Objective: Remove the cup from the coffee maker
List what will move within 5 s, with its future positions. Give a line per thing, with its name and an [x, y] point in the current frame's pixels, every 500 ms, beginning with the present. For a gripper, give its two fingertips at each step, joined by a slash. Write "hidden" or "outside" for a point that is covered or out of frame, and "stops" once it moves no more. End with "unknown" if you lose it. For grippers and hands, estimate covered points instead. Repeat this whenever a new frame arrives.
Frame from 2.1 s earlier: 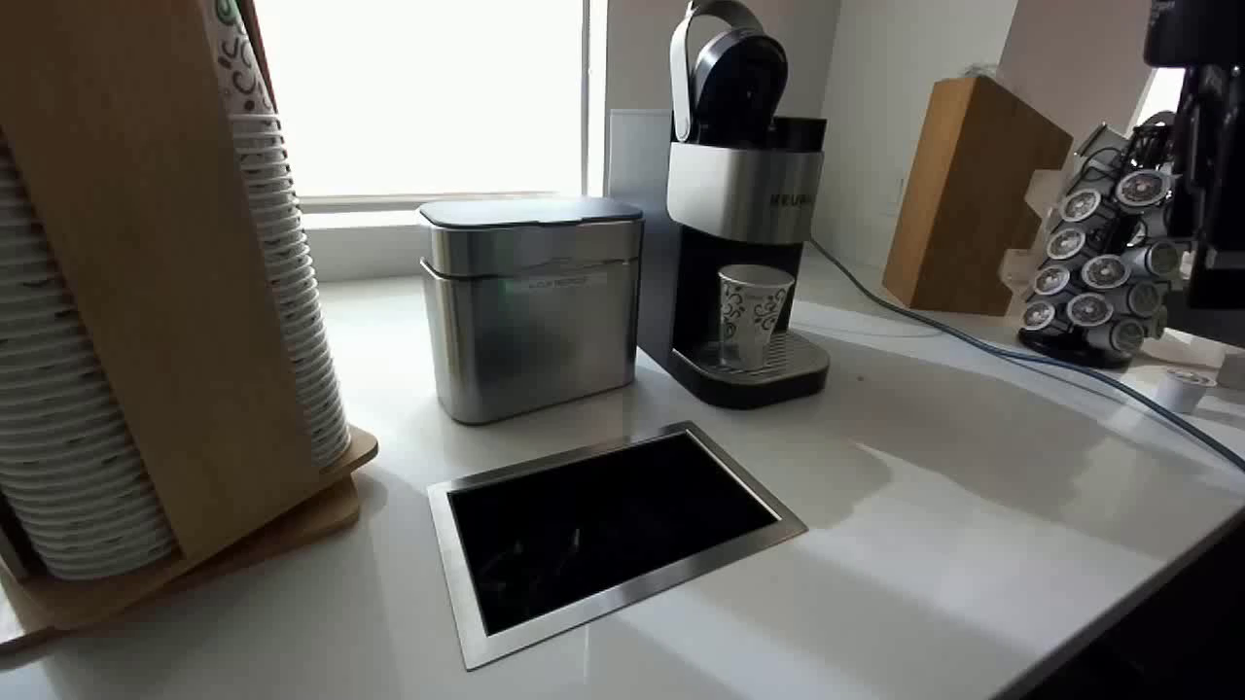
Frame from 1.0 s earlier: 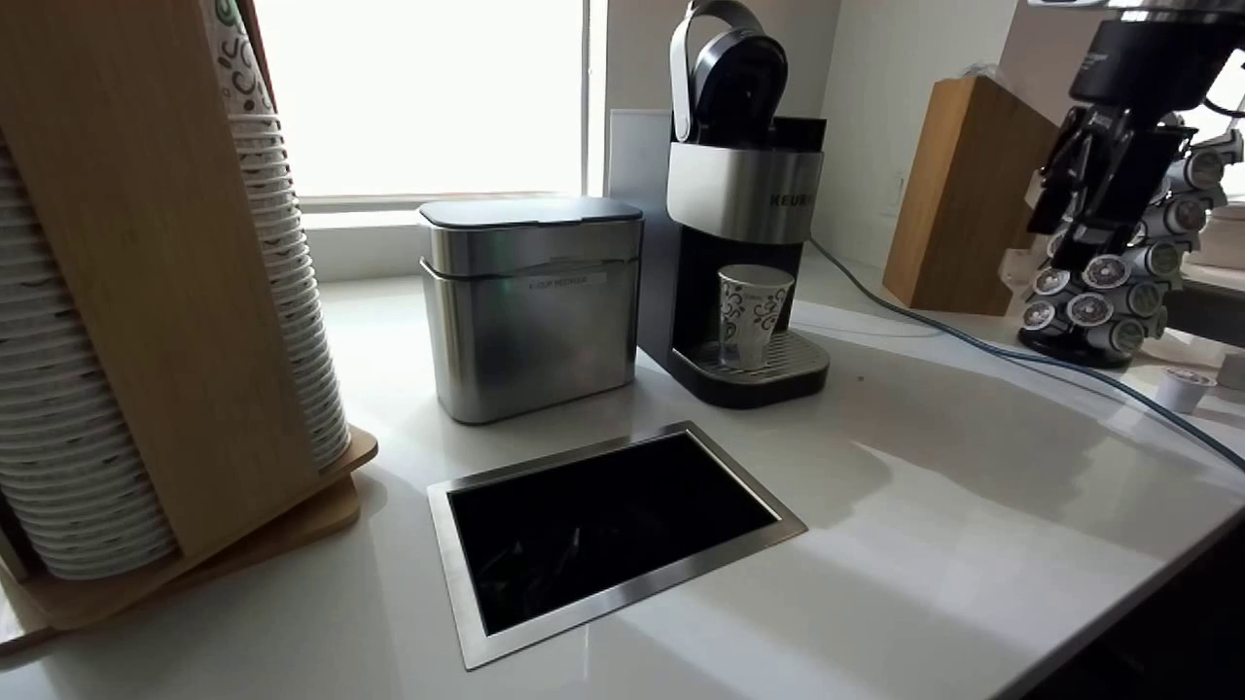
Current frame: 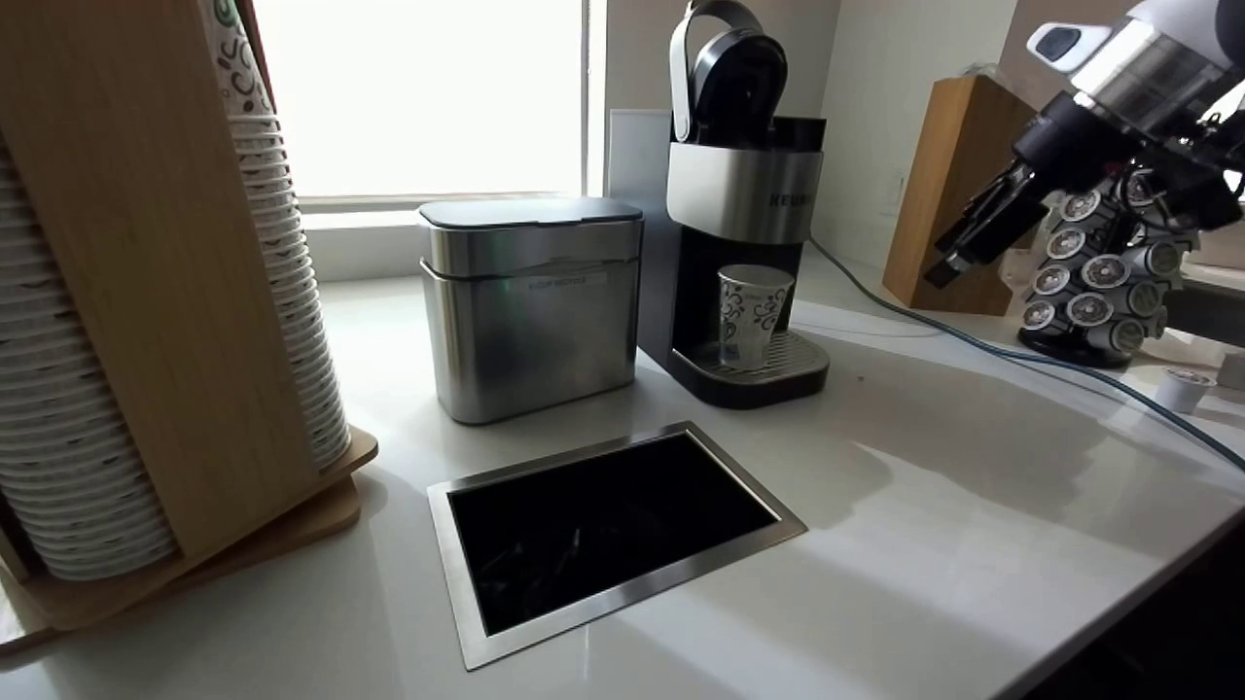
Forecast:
gripper: [938, 253]/[930, 284] [908, 267]/[895, 294] [910, 288]/[908, 315] [901, 281]/[906, 306] [863, 285]/[867, 315] [862, 314]/[863, 343] [844, 316]/[847, 343] [827, 303]/[826, 331] [809, 319]/[805, 346] [800, 324]/[794, 349] [779, 320]/[773, 343]

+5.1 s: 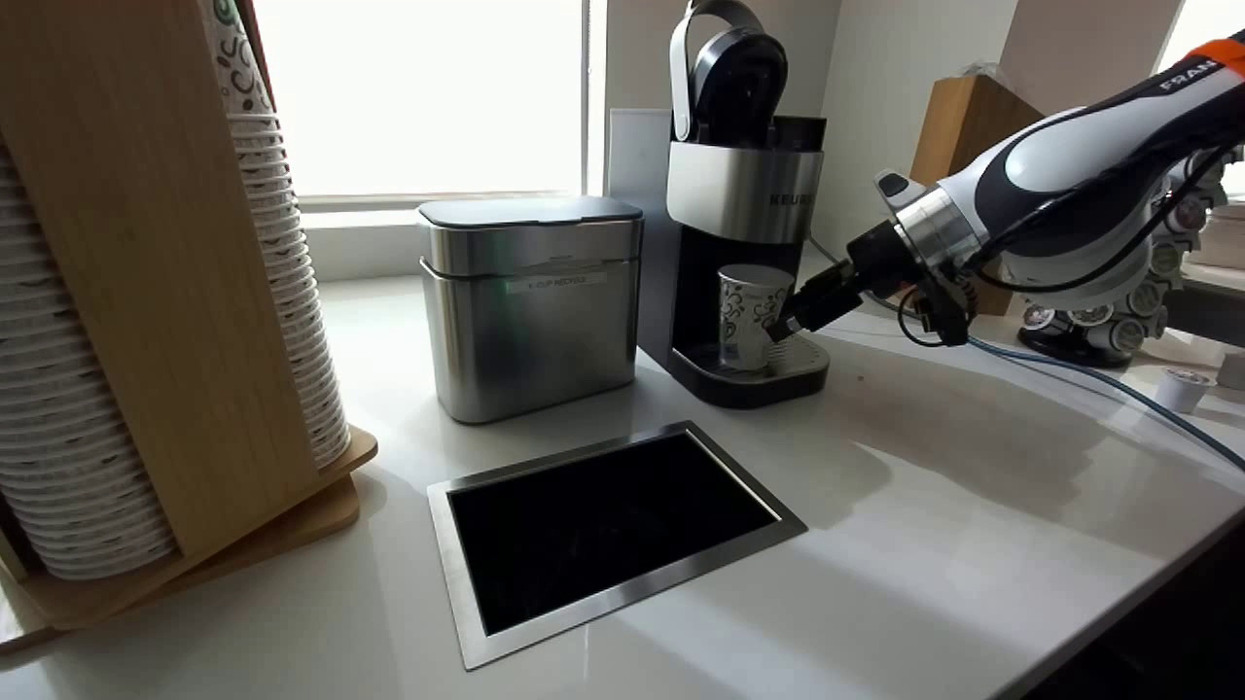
gripper: [776, 319]/[769, 340] [762, 321]/[755, 341] [753, 322]/[748, 335] [760, 319]/[752, 338] [787, 320]/[781, 337] [883, 325]/[875, 343] [974, 339]/[999, 375] [1072, 296]/[1123, 337] [1010, 279]/[1078, 332] [973, 273]/[1047, 333] [924, 233]/[980, 301]

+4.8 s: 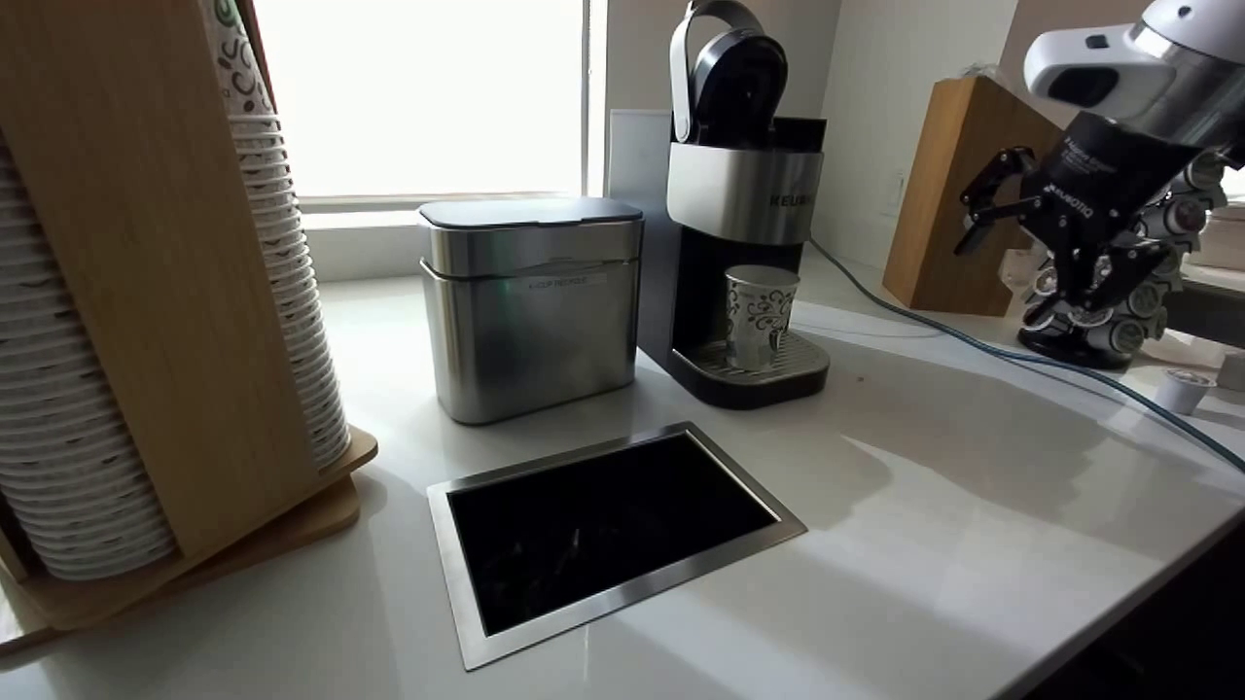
gripper: [960, 254]/[1027, 317] [889, 226]/[934, 300] [853, 248]/[888, 324] [822, 253]/[847, 324] [794, 274]/[816, 336] [781, 292]/[800, 342] [770, 297]/[777, 316] [769, 294]/[790, 345] [775, 272]/[804, 342] [797, 253]/[822, 327] [816, 324]/[849, 403]

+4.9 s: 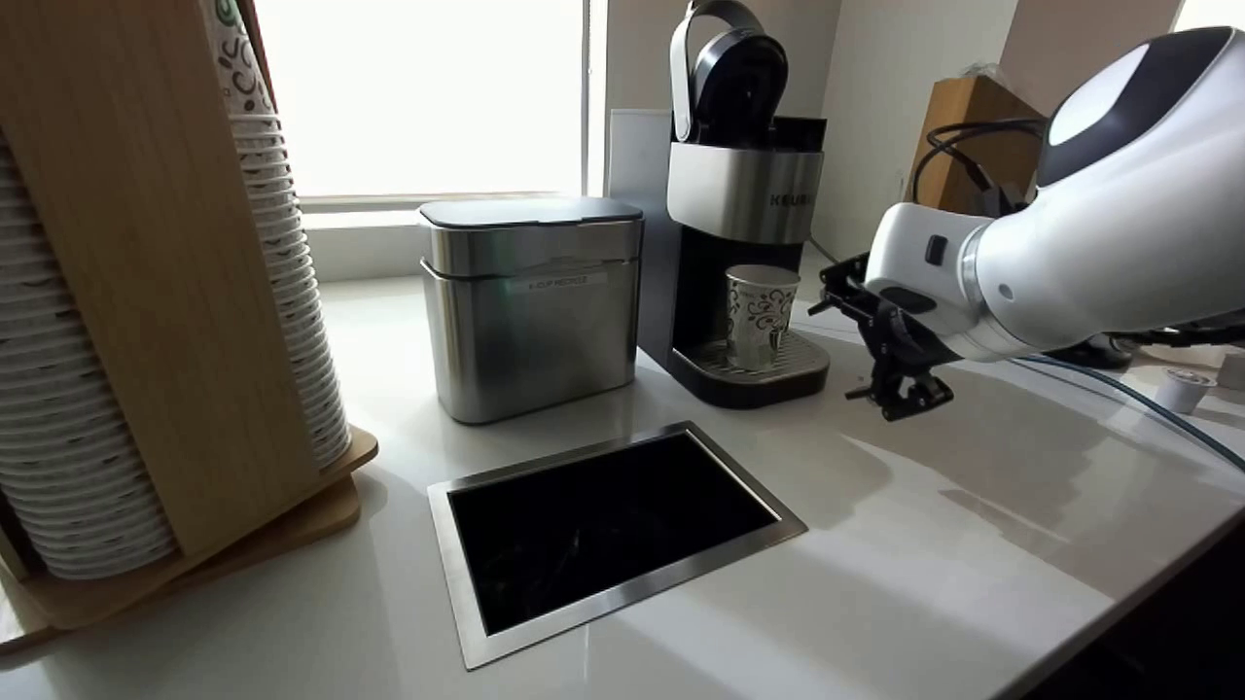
gripper: [813, 313]/[848, 389] [848, 325]/[879, 411] [886, 354]/[938, 431] [857, 328]/[929, 397] [819, 356]/[908, 410] [814, 351]/[917, 373] [831, 329]/[934, 343] [781, 326]/[878, 323] [741, 371]/[828, 383] [736, 369]/[817, 387] [737, 338]/[814, 355]

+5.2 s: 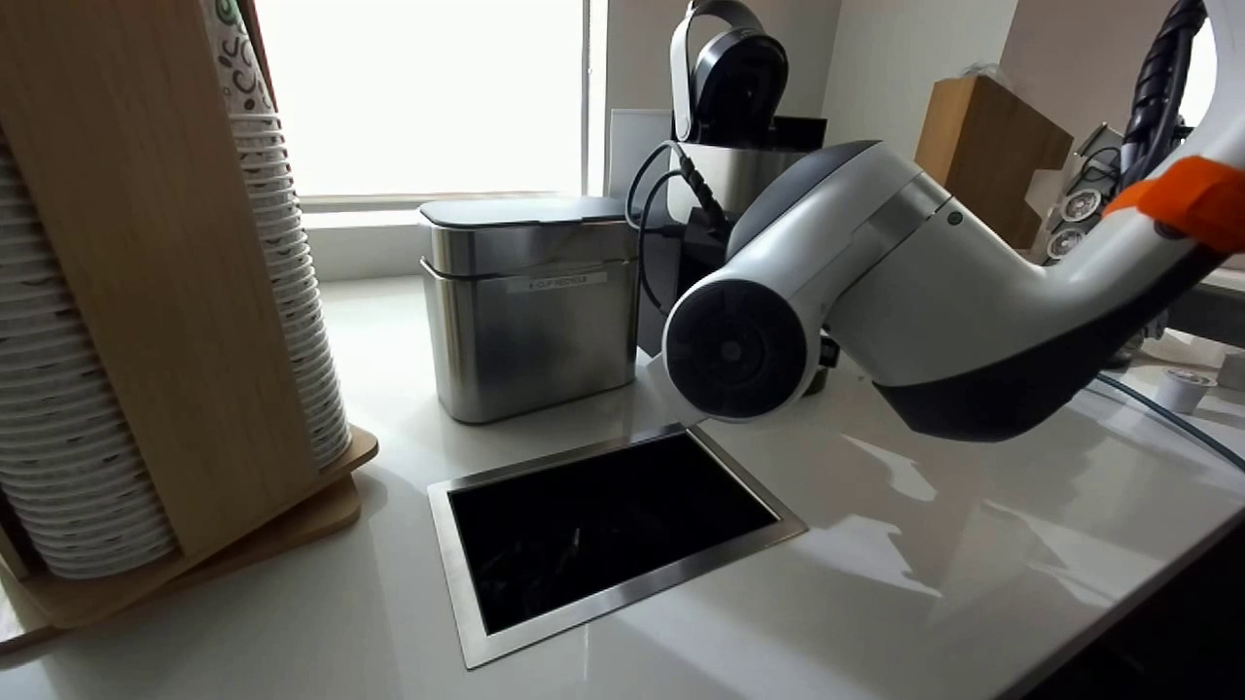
gripper: [723, 326]/[800, 341] [709, 334]/[783, 347] [718, 332]/[790, 346] [722, 334]/[791, 349] [721, 333]/[789, 347] [722, 329]/[769, 336] [715, 331]/[750, 337] [693, 344]/[748, 352] [712, 344]/[756, 352] stops

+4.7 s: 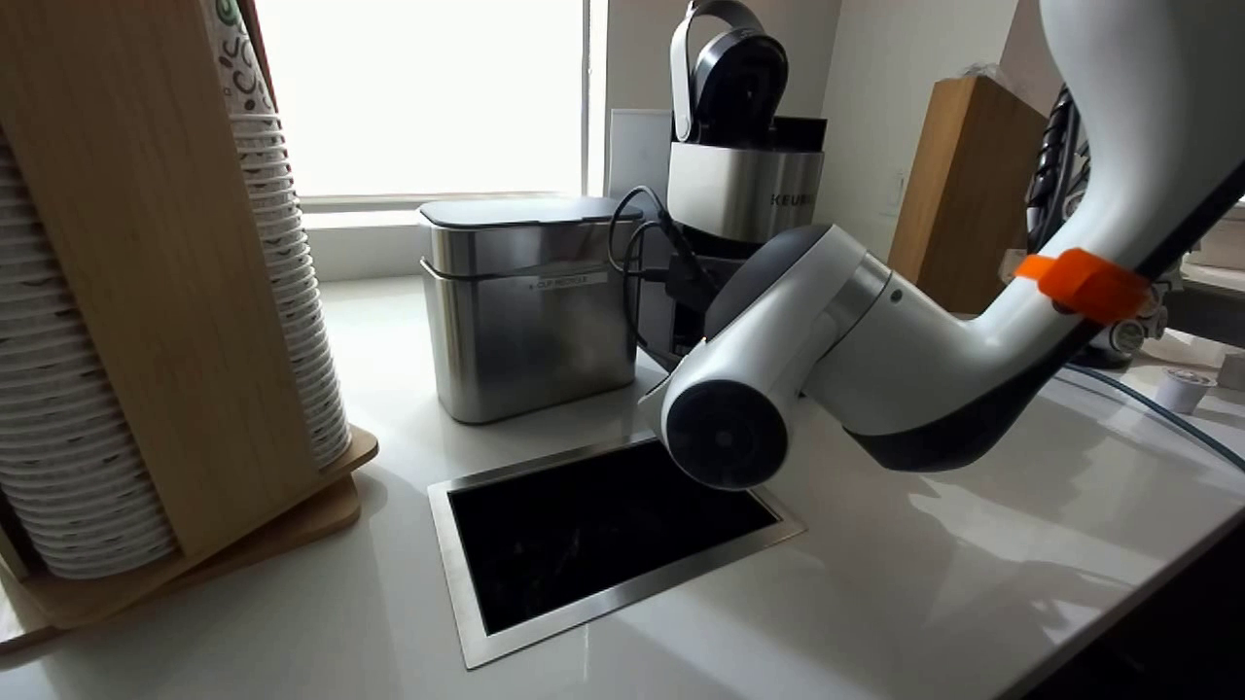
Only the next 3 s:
gripper: [714, 341]/[758, 348] [712, 338]/[756, 346] [705, 339]/[763, 349] [698, 340]/[768, 352] [687, 374]/[764, 381] [672, 354]/[767, 366] [790, 208]/[892, 255]

